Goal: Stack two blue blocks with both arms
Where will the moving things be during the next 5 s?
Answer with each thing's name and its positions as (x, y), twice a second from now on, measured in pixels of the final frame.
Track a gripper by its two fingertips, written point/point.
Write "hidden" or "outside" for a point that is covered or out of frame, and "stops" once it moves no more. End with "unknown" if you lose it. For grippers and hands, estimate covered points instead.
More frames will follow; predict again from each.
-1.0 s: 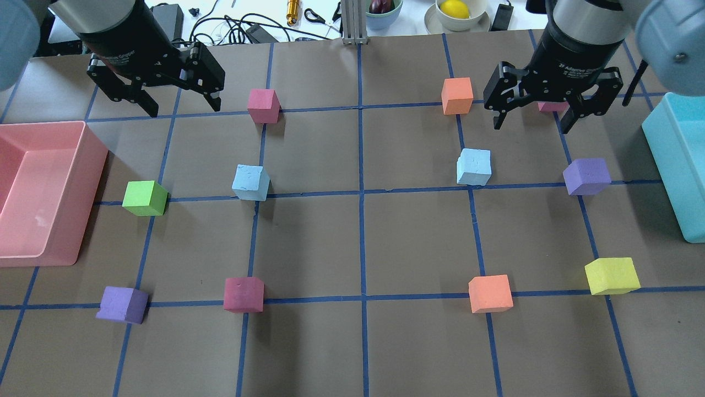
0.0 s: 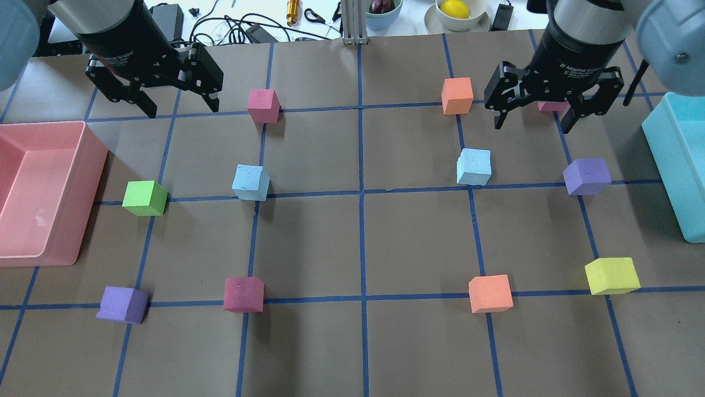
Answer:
light blue block: (251, 182) (251, 182) (251, 182) (251, 182) (251, 182) (251, 182) (251, 182) (250, 176) (248, 167) (246, 158) (247, 145)
light blue block: (474, 167) (474, 167) (474, 167) (474, 167) (474, 167) (474, 163) (446, 149) (417, 149) (391, 156) (365, 164) (363, 164)
robot's left gripper: (160, 116)/(217, 110) (182, 123)/(233, 118) (217, 141)/(259, 138) (226, 155)/(265, 154) (230, 168)/(267, 167) (233, 185)/(270, 184) (234, 185)/(271, 184) (237, 191)/(272, 190) (242, 185)/(264, 185) (238, 166)/(261, 166) (237, 153)/(260, 153)
robot's right gripper: (498, 126)/(559, 130) (487, 137)/(542, 140) (469, 134)/(514, 137) (461, 151)/(502, 154) (457, 158)/(496, 161) (462, 164)/(488, 167) (441, 145)/(464, 146) (385, 144)/(407, 144) (356, 158)/(377, 158) (355, 165)/(376, 165) (353, 165)/(379, 166)

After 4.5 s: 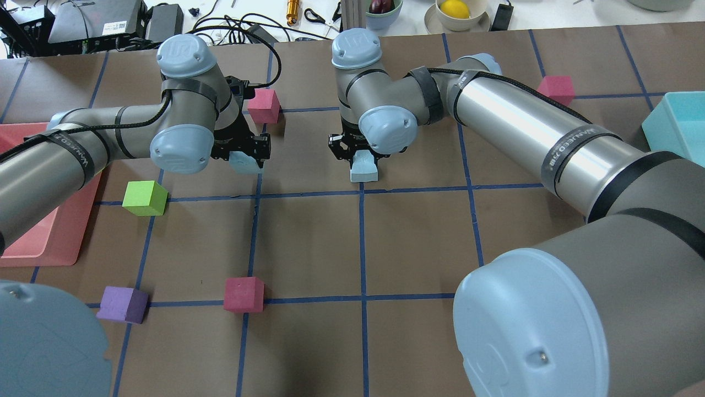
light blue block: (246, 158) (247, 144) (248, 130) (289, 133) (336, 141) (354, 149) (362, 150) (367, 152) stops
robot's left gripper: (238, 165)/(261, 165) (237, 152)/(260, 152) (236, 137)/(260, 136) (276, 130)/(301, 128) (325, 148)/(350, 146) (343, 158)/(367, 156) (349, 156)/(373, 155) (355, 161)/(379, 160) (349, 161)/(384, 161) (327, 135)/(369, 134) (257, 109)/(304, 107)
robot's right gripper: (355, 165)/(376, 165) (352, 165)/(380, 165) (356, 143)/(395, 144) (415, 95)/(462, 100) (451, 92)/(503, 96) (466, 88)/(519, 93) (485, 90)/(541, 86) (483, 88)/(539, 85) (483, 95)/(540, 92) (486, 105)/(545, 104) (486, 104)/(546, 105)

